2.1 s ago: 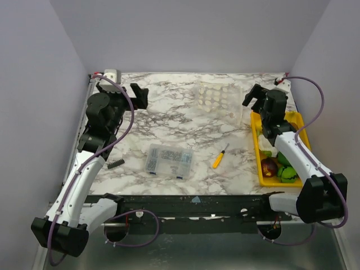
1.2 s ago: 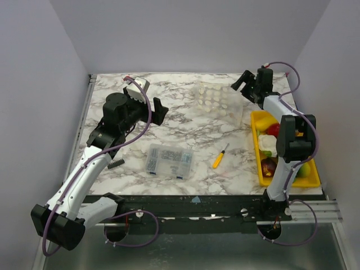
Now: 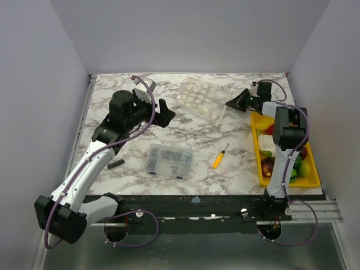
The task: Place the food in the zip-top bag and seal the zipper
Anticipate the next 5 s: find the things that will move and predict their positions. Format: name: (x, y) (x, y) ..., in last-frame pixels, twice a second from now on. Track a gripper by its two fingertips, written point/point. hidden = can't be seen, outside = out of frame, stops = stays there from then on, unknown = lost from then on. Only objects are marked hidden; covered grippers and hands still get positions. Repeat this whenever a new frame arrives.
clear zip-top bag: (204, 100) (185, 106) (176, 112) (173, 114) (171, 117) (170, 118) (169, 121) (167, 124) (164, 125) (161, 125) (154, 127)
robot's left gripper: (158, 105)/(175, 113) (165, 108)/(182, 115) (165, 108)/(183, 116) (168, 106)/(181, 113) (173, 111)/(177, 113) (174, 113)/(175, 113) (172, 112)/(173, 113) (172, 114)/(173, 114) (164, 109)/(174, 112) (167, 107)/(170, 108) (154, 111)/(155, 111)
robot's right gripper: (225, 104)/(225, 104) (197, 102)/(197, 102) (187, 110)/(187, 110) (184, 107)/(184, 107) (181, 109)/(181, 109) (184, 107)/(185, 109) (190, 103)/(200, 108) (183, 116)/(186, 117) (179, 115)/(179, 115) (179, 115)/(179, 115) (177, 113)/(180, 113)

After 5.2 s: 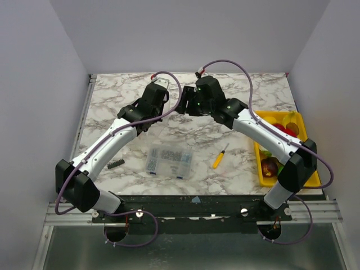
clear zip-top bag: (152, 128) (150, 127) (151, 127) (151, 127) (152, 127) (152, 127) (153, 126) (154, 125) (155, 123) stops
red bell pepper: (289, 139) (289, 139) (289, 139) (289, 139) (289, 139) (289, 140) (287, 140) (266, 130) (241, 118) (203, 110) (179, 115)
robot's left gripper: (154, 112)/(155, 112) (154, 113)/(155, 113) (158, 114)/(158, 114) (159, 115)/(160, 115) (160, 116)/(161, 116) (161, 115)/(161, 115) (162, 116)/(162, 116) (163, 118)/(164, 118) (164, 112)/(165, 112) stops
robot's right gripper: (175, 108)/(185, 110) (230, 110)/(248, 117) (274, 119)/(288, 134) (287, 124)/(296, 142) (285, 127)/(293, 143) (286, 129)/(294, 145) (285, 136)/(292, 148) (287, 134)/(293, 143) (280, 121)/(287, 130) (201, 112)/(207, 114) (177, 118)/(181, 119)

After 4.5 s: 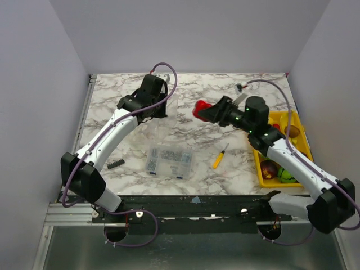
red bell pepper: (202, 110) (179, 115) (175, 121) (161, 128) (148, 134) stops
green bell pepper: hidden hidden hidden hidden hidden hidden (288, 158) (288, 158) (288, 153) (283, 128) (221, 121)
robot's right gripper: (199, 113)/(206, 115) (177, 118)/(181, 119) (173, 123)/(177, 126) (169, 118)/(178, 123) (182, 117)/(196, 121) (252, 124)/(267, 138) (298, 139)/(306, 158) (291, 147)/(298, 166) (289, 148)/(294, 159) (291, 121)/(297, 132) (210, 115)/(222, 118)

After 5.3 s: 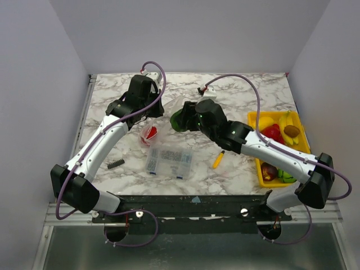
clear zip-top bag: (159, 120) (159, 121) (158, 122) (158, 122) (158, 122) (157, 123) (158, 123) (158, 125) (159, 123) (162, 110) (158, 115)
red bell pepper: (148, 135) (149, 135) (149, 135) (149, 135) (150, 135) (147, 137) (147, 136) (148, 137) (149, 135) (160, 132) (155, 136)
green bell pepper: (180, 120) (175, 106) (173, 106) (172, 108) (171, 110) (172, 112) (171, 123) (157, 130) (161, 121) (163, 113) (157, 117)
robot's left gripper: (163, 110)/(164, 110) (163, 109)/(163, 109) (161, 108)/(161, 108) (161, 109)/(161, 109) (162, 110)/(163, 110) (160, 110)/(161, 110) (161, 107)/(161, 107) (160, 107)/(160, 107) (159, 107)/(159, 107) (157, 100)/(157, 100) (151, 98)/(151, 98)
robot's right gripper: (178, 116)/(190, 116) (176, 95)/(186, 98) (177, 112)/(186, 116) (177, 106)/(186, 112) (168, 103)/(174, 107) (171, 108)/(177, 113) (169, 117)/(178, 120) (161, 108)/(178, 112) (168, 106)/(187, 108) (193, 108)/(212, 112) (246, 110)/(264, 120)

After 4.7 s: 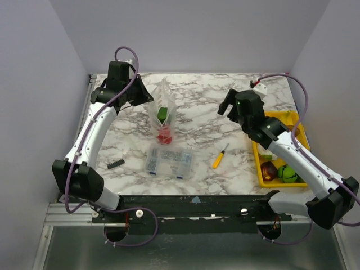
clear zip-top bag: (163, 113) (154, 118) (156, 119) (157, 120) (157, 120) (157, 121) stops
red bell pepper: (164, 135) (146, 137) stops
green bell pepper: (163, 115) (152, 119) (155, 121) (157, 122) (157, 122) (157, 122) (157, 123) hidden hidden hidden (159, 120)
red pomegranate: hidden (271, 133) (271, 133) (271, 132) (257, 118) (214, 102) (163, 106) (163, 112) (163, 117) (162, 121) (158, 129)
robot's left gripper: (152, 99)/(153, 99) (153, 102)/(154, 102) (159, 106)/(160, 106) stops
robot's right gripper: (221, 105)/(240, 112) (260, 118)/(277, 130) (269, 127)/(283, 139) (267, 131)/(278, 139) (269, 115)/(280, 123) (209, 104)/(219, 106) (159, 110)/(168, 106) (165, 115)/(174, 113) (161, 121)/(173, 120) (160, 121)/(177, 117) (167, 119)/(185, 116)

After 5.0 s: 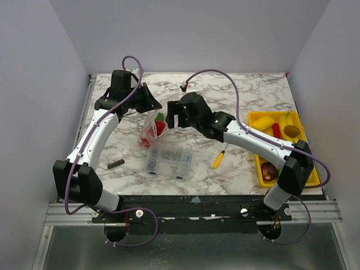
clear zip-top bag: (156, 123) (160, 117) (162, 115) (160, 118) stops
green bell pepper: (159, 120) (163, 115) (164, 113) (162, 115) stops
dark red apple: (269, 171) (269, 171) (269, 171) (269, 171) (269, 171) (269, 171) (269, 172) (269, 172) (262, 162) (244, 139) (215, 124)
robot's left gripper: (161, 106)/(161, 106) (160, 107)/(160, 107) (158, 94)/(158, 94) (154, 101)/(155, 101) (156, 111)/(156, 111) (157, 110)/(158, 110) stops
robot's right gripper: (167, 119)/(185, 115) (175, 109)/(194, 107) (191, 106)/(211, 106) (221, 104)/(241, 110) (254, 116)/(271, 128) (263, 135)/(277, 151) (264, 158)/(275, 174) (265, 167)/(275, 181) (269, 161)/(277, 176) (262, 138)/(274, 152) (216, 126)/(220, 129)

